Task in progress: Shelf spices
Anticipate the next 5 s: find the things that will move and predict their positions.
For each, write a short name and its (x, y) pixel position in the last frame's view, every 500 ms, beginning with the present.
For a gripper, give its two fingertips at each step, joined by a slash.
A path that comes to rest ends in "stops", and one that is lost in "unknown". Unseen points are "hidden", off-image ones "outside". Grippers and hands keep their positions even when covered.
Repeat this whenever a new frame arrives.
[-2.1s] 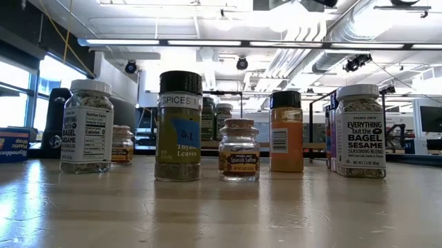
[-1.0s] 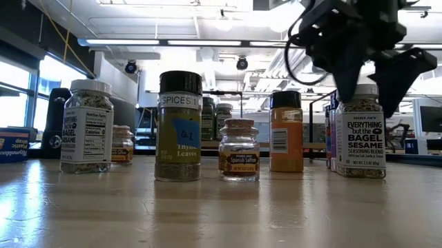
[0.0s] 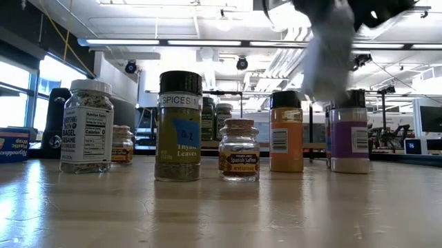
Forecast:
white-lidded bagel seasoning jar: (329, 54) (238, 45) (233, 68) (228, 91) (223, 114) (223, 117) (224, 120) stops
robot's right gripper: (316, 27)/(340, 43) (235, 30)/(250, 41) (226, 94)/(240, 99) (222, 102)/(238, 107) (217, 101)/(232, 106) (216, 100)/(233, 106) (218, 89)/(235, 95) (223, 100)/(228, 103) (228, 111)/(228, 111) (228, 111)/(228, 111) (221, 107)/(222, 107)

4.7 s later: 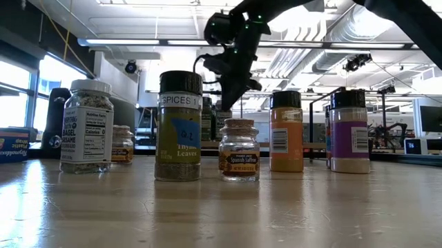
white-lidded bagel seasoning jar: (88, 127) (88, 127) (88, 127) (88, 127) (88, 127) (87, 127) (92, 115) (147, 93) (235, 91) (224, 119) (223, 119)
robot's left gripper: outside outside outside outside (113, 68)/(61, 53) (107, 102)/(58, 90) (102, 111)/(70, 103) (175, 44)/(168, 29) (236, 84)/(238, 80) (226, 101)/(227, 100) (227, 102)/(229, 100)
robot's right gripper: (225, 110)/(225, 110) (220, 97)/(220, 97) (252, 71)/(252, 71) outside outside outside outside stops

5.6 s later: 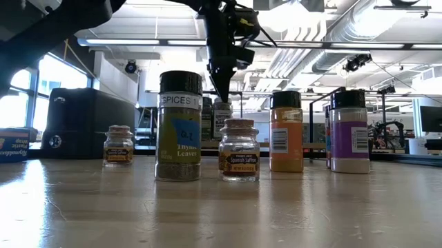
orange-labelled yellow spice jar: (286, 132) (286, 132) (286, 132) (286, 132) (286, 132) (285, 132) (271, 109) (250, 87) (251, 118) (246, 124) (245, 124)
robot's left gripper: (224, 101)/(226, 102) (228, 88)/(230, 88) (220, 53)/(227, 50) (204, 16)/(214, 7) outside outside outside outside outside stops
robot's right gripper: outside outside outside outside (303, 24)/(286, 51) (292, 107)/(276, 118) (258, 83)/(257, 93) (254, 86)/(260, 91) (246, 119)/(251, 122) (241, 119)/(248, 123) (242, 107)/(249, 112)

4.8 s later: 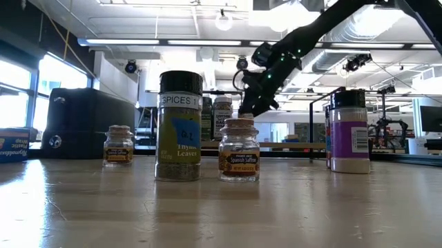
purple-labelled spice jar: (349, 132) (349, 132) (349, 132) (349, 132) (349, 132) (349, 132) (349, 132) (341, 133) (323, 133) (304, 133) (285, 133)
robot's right gripper: (240, 113)/(247, 118) (256, 113)/(262, 116) (249, 123)/(252, 124) (250, 114)/(253, 116) (272, 39)/(273, 44) outside/(326, 18) (376, 78)/(332, 93) (348, 105)/(321, 110) (323, 108)/(309, 111) (274, 95)/(266, 98) (277, 86)/(265, 95)

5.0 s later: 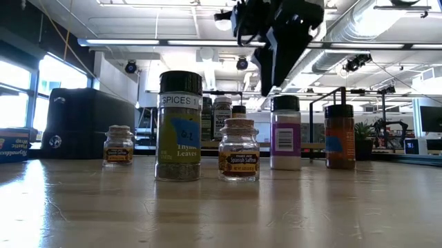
purple-labelled spice jar: (285, 133) (276, 116) (266, 100) (254, 108) (244, 119) (242, 120) stops
robot's right gripper: (277, 86)/(265, 95) (289, 109)/(280, 116) (265, 87)/(267, 93) (248, 92)/(256, 96) (234, 97)/(246, 102) (232, 77)/(240, 84) (238, 109)/(238, 109) (235, 108)/(235, 108) (278, 58)/(278, 58) (359, 76)/(353, 89) (341, 120)/(341, 127)

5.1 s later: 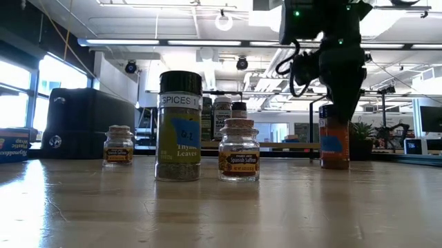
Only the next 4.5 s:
red spice jar with blue tape: (334, 137) (305, 122) (269, 99) (245, 115) (241, 122) stops
green-labelled thyme jar: (179, 126) (179, 126) (179, 126) (179, 126) (179, 126) (179, 126) (179, 126) (177, 127) (193, 109) (228, 84)
robot's right gripper: (342, 123)/(343, 129) (311, 122)/(317, 127) (267, 85)/(277, 89) (237, 103)/(249, 106) (236, 97)/(248, 100) outside/(217, 9) outside/(177, 27) (189, 78)/(174, 99) (181, 87)/(171, 98) (228, 60)/(230, 67)

